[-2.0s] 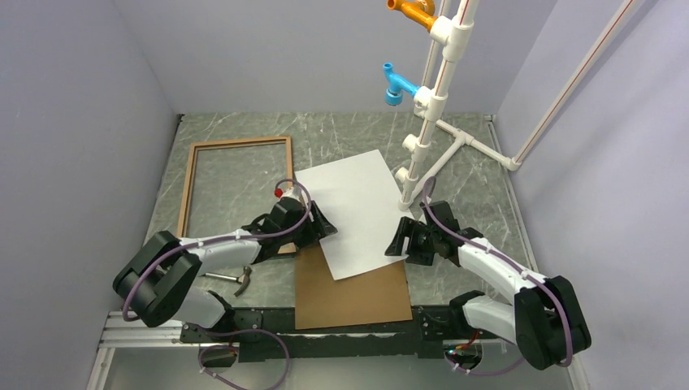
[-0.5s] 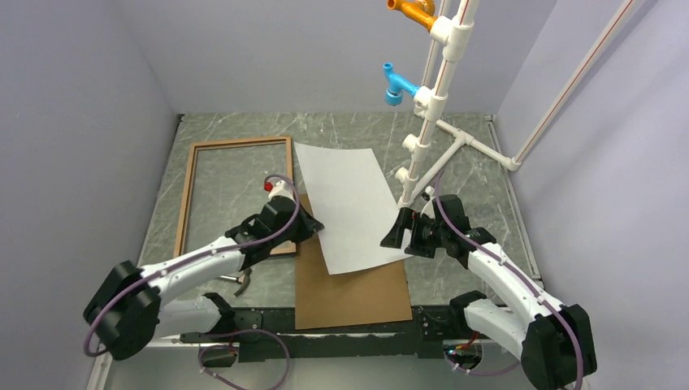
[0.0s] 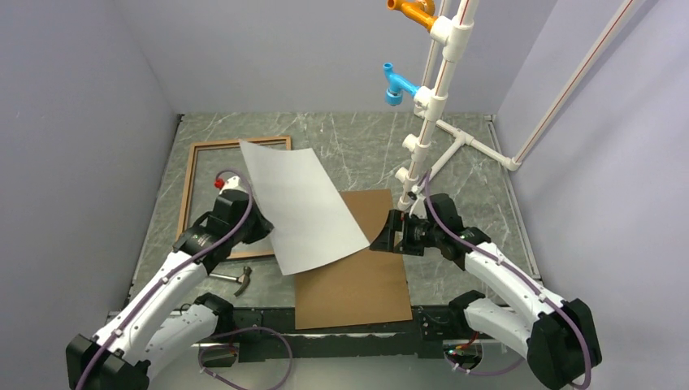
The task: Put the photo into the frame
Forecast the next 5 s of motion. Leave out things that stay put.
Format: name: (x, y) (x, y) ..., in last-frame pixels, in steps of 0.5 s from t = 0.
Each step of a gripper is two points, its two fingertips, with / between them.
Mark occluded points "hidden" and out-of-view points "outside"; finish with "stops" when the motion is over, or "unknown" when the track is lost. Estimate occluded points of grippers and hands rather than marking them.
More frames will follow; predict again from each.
white photo sheet: (303, 209) (290, 227) (289, 234) (287, 234) (280, 234) (274, 234) (270, 234) (270, 234) (270, 233) (281, 225) (323, 203)
robot's left gripper: (272, 225)/(272, 225) (247, 243)/(247, 243) (209, 254)/(241, 238) (221, 245)/(252, 230) (224, 244)/(255, 230) (224, 245)/(255, 231) (225, 245)/(256, 232) (224, 245)/(256, 232) (224, 245)/(255, 232) (231, 246)/(261, 234) (245, 251)/(274, 239)
robot's right gripper: (371, 247)/(392, 250) (351, 254)/(373, 254) (339, 254)/(362, 253) (321, 240)/(343, 240) (317, 232)/(331, 236) (313, 229)/(318, 232) (311, 238)/(318, 242) (306, 235)/(312, 239) (309, 240)/(309, 240) (317, 228)/(317, 228) (353, 215)/(353, 215)

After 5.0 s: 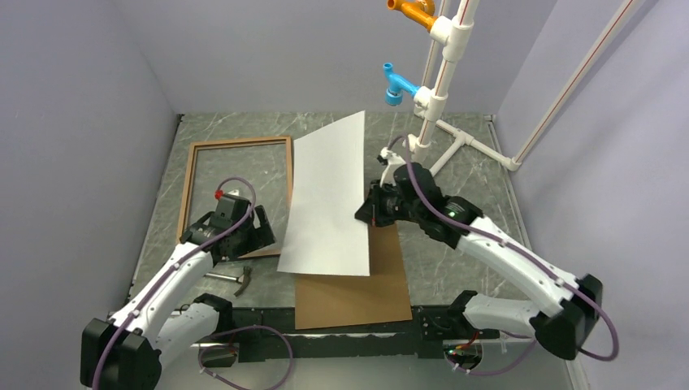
white photo sheet: (327, 201) (364, 202) (375, 205) (382, 199) (403, 202) (405, 206) (406, 209) (399, 218) (390, 229) (384, 233) (380, 234)
wooden picture frame: (238, 197) (238, 197) (238, 197) (245, 197) (267, 194) (285, 194) (303, 194) (308, 194) (308, 194) (310, 194) (315, 193)
robot's left gripper: (246, 251)/(274, 239) (267, 232)/(294, 226) (288, 234)/(302, 232) (298, 232)/(302, 232) (317, 228)/(321, 228) (351, 231)/(354, 230) (350, 228)/(377, 227) (312, 229)/(337, 222) (245, 240)/(271, 227) (230, 251)/(252, 241) (249, 247)/(254, 244)
robot's right gripper: (356, 214)/(357, 214) (393, 221)/(394, 221) (399, 223)/(399, 223) (402, 216)/(403, 216) (410, 211)/(410, 211) (415, 204)/(415, 204) (417, 201)/(418, 201) (410, 208)/(410, 208) (399, 213)/(399, 213) (393, 214)/(393, 214) (392, 215)/(392, 215)

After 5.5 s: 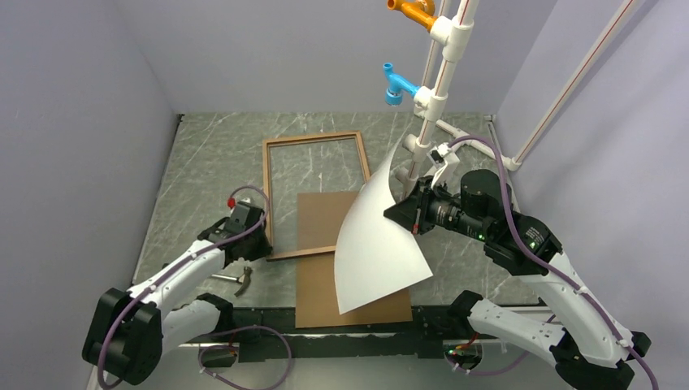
white photo sheet: (376, 235) (353, 227) (347, 233) (337, 229) (334, 229) (332, 228) (329, 224) (326, 216) (324, 213) stops
wooden picture frame: (320, 193) (326, 208) (327, 220) stops
robot's left gripper: (267, 252)/(271, 250) (281, 273)/(286, 271) (262, 288)/(289, 277) (238, 226)/(269, 209) (229, 235)/(261, 219) (246, 234)/(278, 221) (251, 234)/(283, 222) stops
robot's right gripper: (386, 211)/(386, 211) (369, 201)/(369, 201) (356, 200)/(356, 200) (333, 189)/(334, 189) (333, 191)/(333, 191) (367, 222)/(367, 222) (364, 211)/(364, 212) (360, 201)/(360, 201) (358, 199)/(359, 199) (357, 197)/(357, 197) (351, 191)/(352, 191)

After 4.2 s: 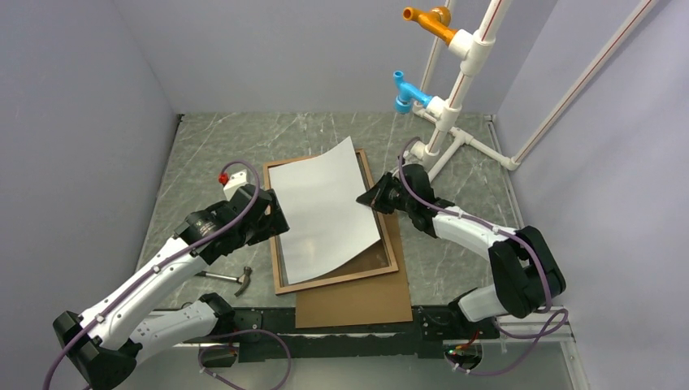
white photo sheet: (324, 214) (322, 212) (321, 210) (319, 212) (316, 214) (313, 217) (308, 221) (303, 225) stops
wooden picture frame: (327, 220) (327, 220) (327, 220) (325, 220) (323, 220) (318, 221) (310, 222) (303, 224) stops
robot's left gripper: (253, 234)/(285, 222) (253, 235)/(285, 224) (253, 239)/(283, 227) (265, 257)/(280, 251) (273, 255)/(277, 254) (255, 260)/(260, 258) (240, 259)/(266, 246) (239, 252)/(267, 238) (241, 252)/(268, 239) stops
robot's right gripper: (359, 199)/(359, 199) (355, 195)/(355, 195) (351, 190)/(351, 190) (350, 191)/(350, 191) (344, 192)/(344, 192) (342, 203)/(342, 203) (340, 208)/(340, 208) (339, 221)/(339, 222) (336, 227)/(342, 231) (329, 220)/(351, 223) (348, 225)/(371, 226)

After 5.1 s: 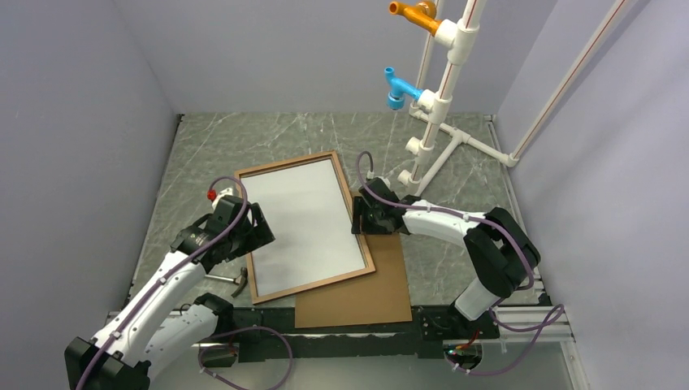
white photo sheet: (303, 225) (302, 217) (301, 208) (300, 200) (291, 194) (278, 190) (254, 189) (234, 186) (221, 194) stops
wooden picture frame: (303, 224) (302, 216) (301, 207) (300, 198) (291, 193) (278, 189) (254, 188) (234, 185) (221, 193) stops
brown backing board: (349, 259) (347, 254) (346, 249) (345, 244) (344, 243) (344, 243) (342, 243) (326, 243) stops
robot's left gripper: (245, 249)/(272, 236) (244, 247)/(272, 234) (244, 246)/(271, 233) (244, 245)/(272, 232) (245, 246)/(273, 233) (246, 246)/(273, 233) (246, 246)/(273, 233) (244, 246)/(271, 233) (243, 245)/(271, 232) (244, 245)/(272, 233) (256, 266)/(282, 256)
robot's right gripper: (353, 230)/(372, 230) (359, 233)/(363, 233) (360, 225)/(364, 225) (353, 217)/(357, 218) (347, 210)/(351, 211) (325, 210)/(329, 211) (305, 207)/(309, 207) (283, 207)/(287, 207) (273, 210)/(277, 210) (267, 210)/(291, 213) (320, 226)/(348, 228)

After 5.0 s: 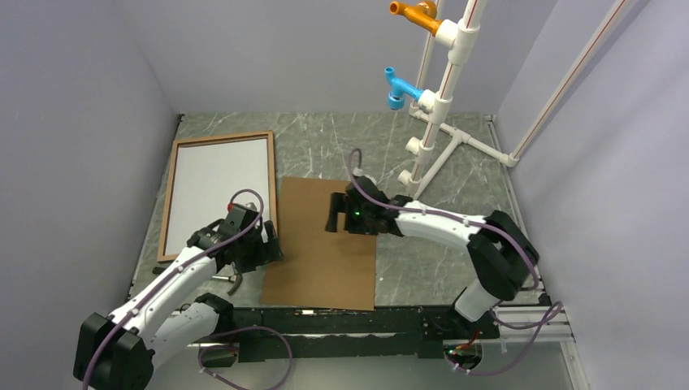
brown backing board: (323, 243) (327, 243) (338, 238) (343, 237) (341, 251) (344, 259) (341, 260) (341, 256) (341, 254) (343, 248) (341, 247)
robot's left gripper: (256, 267)/(283, 257) (268, 270)/(292, 262) (287, 266)/(312, 262) (290, 267)/(315, 264) (285, 288)/(311, 286) (283, 281)/(312, 275) (286, 266)/(309, 256) (285, 261)/(306, 253) (290, 261)/(311, 256) (303, 240)/(322, 238) (310, 245)/(328, 241)
robot's right gripper: (327, 228)/(355, 230) (363, 242)/(390, 247) (367, 241)/(392, 249) (370, 238)/(395, 244) (372, 259)/(395, 264) (379, 261)/(405, 266) (373, 247)/(393, 256) (372, 246)/(391, 254) (374, 242)/(392, 250) (374, 240)/(392, 248) (370, 247)/(387, 254)

